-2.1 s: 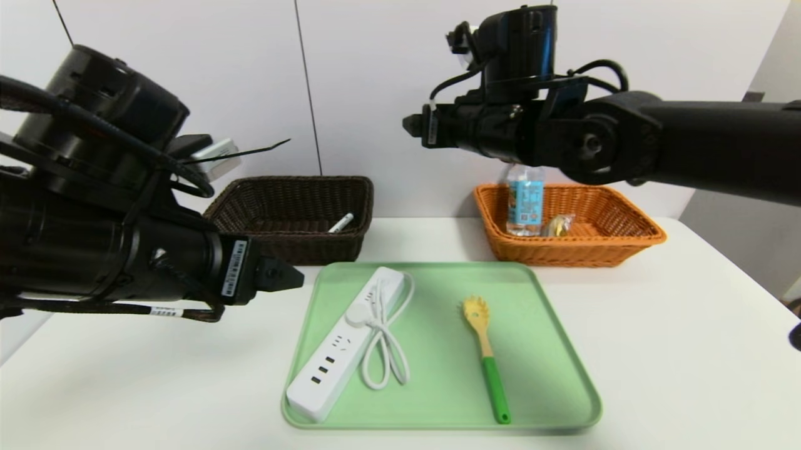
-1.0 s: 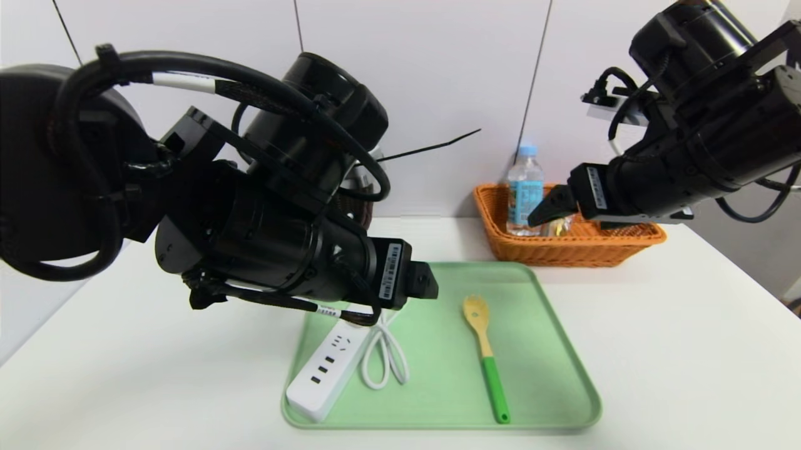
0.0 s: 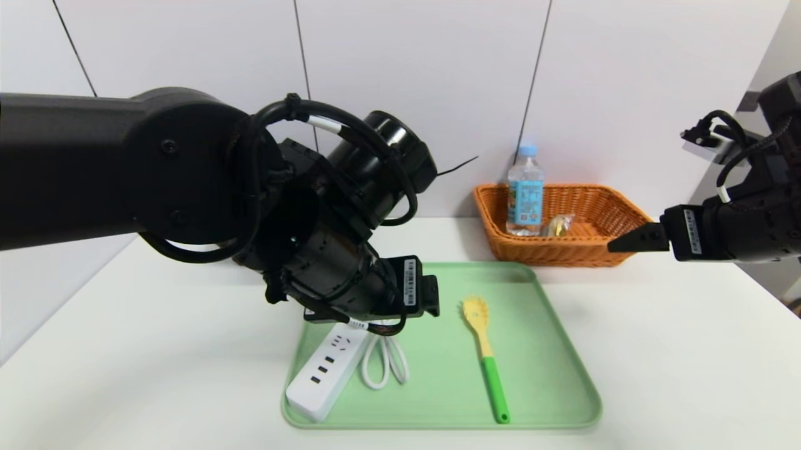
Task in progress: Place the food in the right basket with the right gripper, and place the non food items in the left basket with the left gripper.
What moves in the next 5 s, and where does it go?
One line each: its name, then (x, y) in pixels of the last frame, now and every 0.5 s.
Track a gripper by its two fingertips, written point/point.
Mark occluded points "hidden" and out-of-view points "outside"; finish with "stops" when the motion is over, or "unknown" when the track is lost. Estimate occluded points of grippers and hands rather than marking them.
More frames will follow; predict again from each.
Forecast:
white power strip with cord: (349, 342) (349, 342) (349, 342) (349, 342) (349, 342) (349, 342) (349, 342) (349, 342) (349, 342) (352, 342) (366, 341)
robot's left gripper: (355, 313)/(434, 308) (374, 340)/(450, 333) (383, 341)/(456, 333) (384, 346)/(456, 335) (383, 348)/(454, 337) (381, 353)/(452, 344) (385, 352)/(456, 343) (385, 354)/(455, 346) (384, 356)/(453, 350) (388, 359)/(458, 353) (403, 357)/(445, 353)
robot's right gripper: (616, 249)/(682, 249) (639, 256)/(707, 261) (648, 261)/(717, 268) (649, 262)/(718, 269) (649, 270)/(717, 274) (648, 274)/(715, 272) (647, 277)/(714, 275) (648, 278)/(715, 276) (646, 277)/(713, 275) (644, 270)/(710, 269) (643, 269)/(709, 268)

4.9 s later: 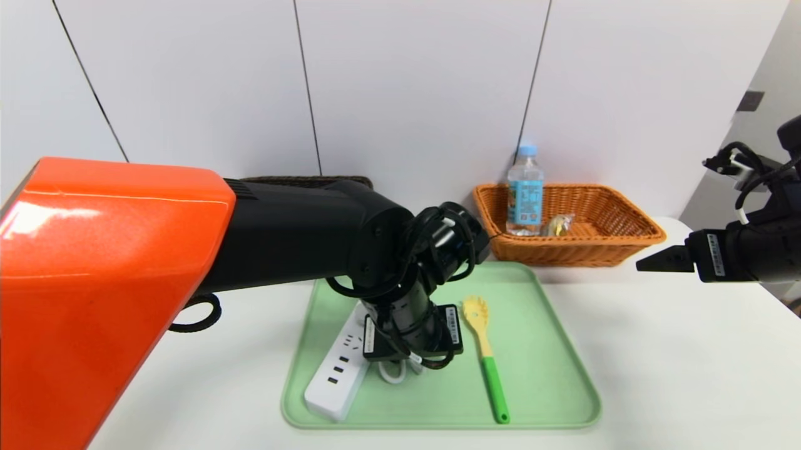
white power strip with cord: (364, 341) (379, 343) (393, 344) (406, 340) (415, 320) (420, 263) (388, 201) (331, 163) (292, 140) (280, 156) (278, 174)
wooden pasta spoon with green handle: (487, 357) (487, 357) (487, 357) (494, 355) (512, 347) stops
robot's left gripper: (401, 357)/(448, 353) (416, 361)/(419, 361) (415, 355)/(418, 355) (425, 317)/(428, 317) (424, 292)/(428, 291) (434, 229)/(437, 227) (388, 165)/(391, 164) (311, 127)/(314, 126) (270, 108)/(272, 108) (265, 130)/(267, 130) (266, 150)/(268, 150)

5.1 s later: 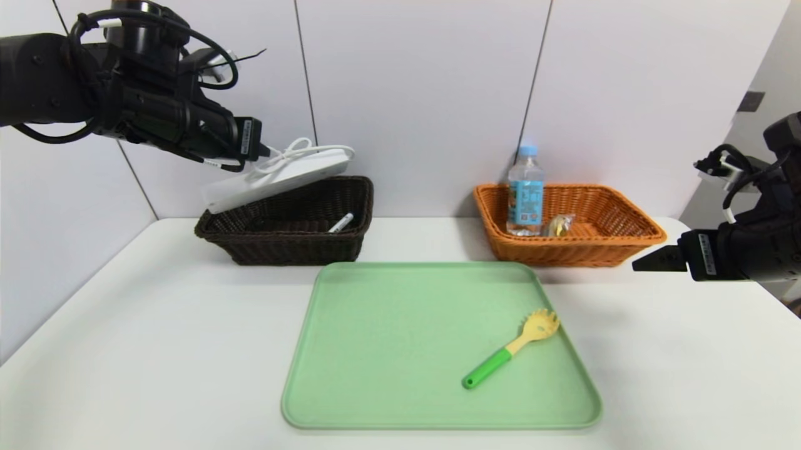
white power strip with cord: (278, 176) (279, 182) (279, 188) (280, 193) (281, 196) (284, 204) (289, 217) stops
robot's left gripper: (266, 151)/(268, 151) (269, 157)/(271, 157) (269, 164)/(271, 164) (270, 169)/(272, 169) (271, 172)/(273, 172) (271, 173)/(273, 174) (258, 170)/(286, 171) (295, 152)/(341, 149) (388, 212)/(446, 222) (454, 278)/(518, 322) (473, 299)/(531, 354)

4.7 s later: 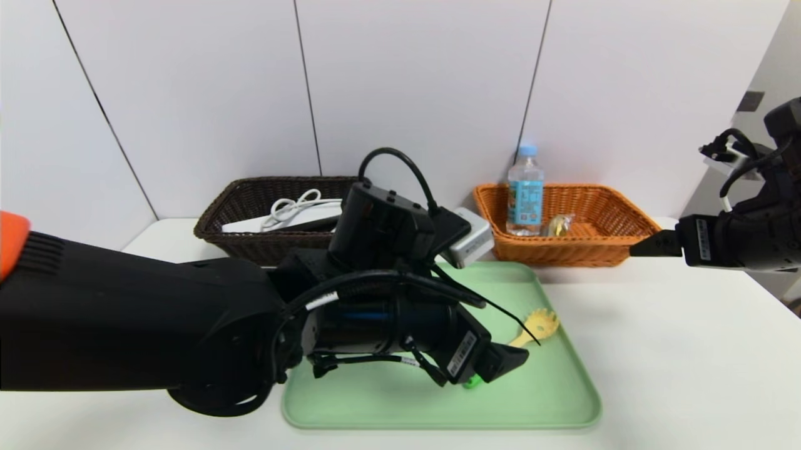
wooden pasta spoon with green handle: (512, 347) (512, 347) (512, 347) (512, 347) (512, 347) (512, 347) (511, 341) (510, 318) (496, 279) (407, 210) (317, 179)
robot's left gripper: (463, 293)/(523, 347) (477, 300)/(534, 352) (474, 312)/(528, 360) (482, 324)/(537, 374) (483, 331)/(538, 382) (485, 333)/(536, 380) (500, 350)/(515, 364) (502, 350)/(507, 354) (497, 284)/(502, 286) (412, 210)/(416, 211) (315, 178)/(319, 178)

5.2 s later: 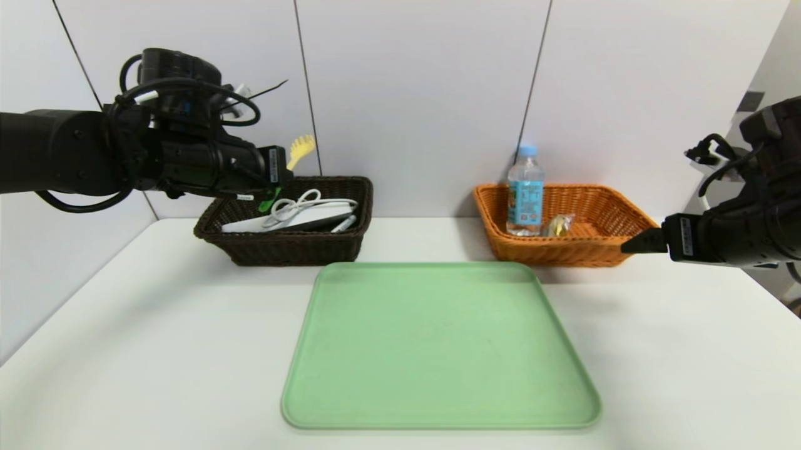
wooden pasta spoon with green handle: (287, 172) (257, 182) (251, 188) (251, 194) (250, 200) (246, 211) (241, 222) stops
robot's left gripper: (289, 176)/(293, 176) (253, 182)/(256, 182) (252, 195)/(256, 194) (254, 200)/(257, 199) (252, 201)/(259, 199) (239, 200)/(270, 193) (210, 162)/(256, 151) (101, 153)/(173, 138) outside/(34, 237) outside outside
robot's right gripper: (628, 253)/(696, 258) (623, 255)/(690, 259) (624, 256)/(690, 260) (624, 255)/(691, 259) (624, 256)/(690, 260) (626, 255)/(694, 259) (627, 252)/(695, 255) (606, 208)/(658, 200) (672, 213)/(740, 193) (789, 321)/outside outside

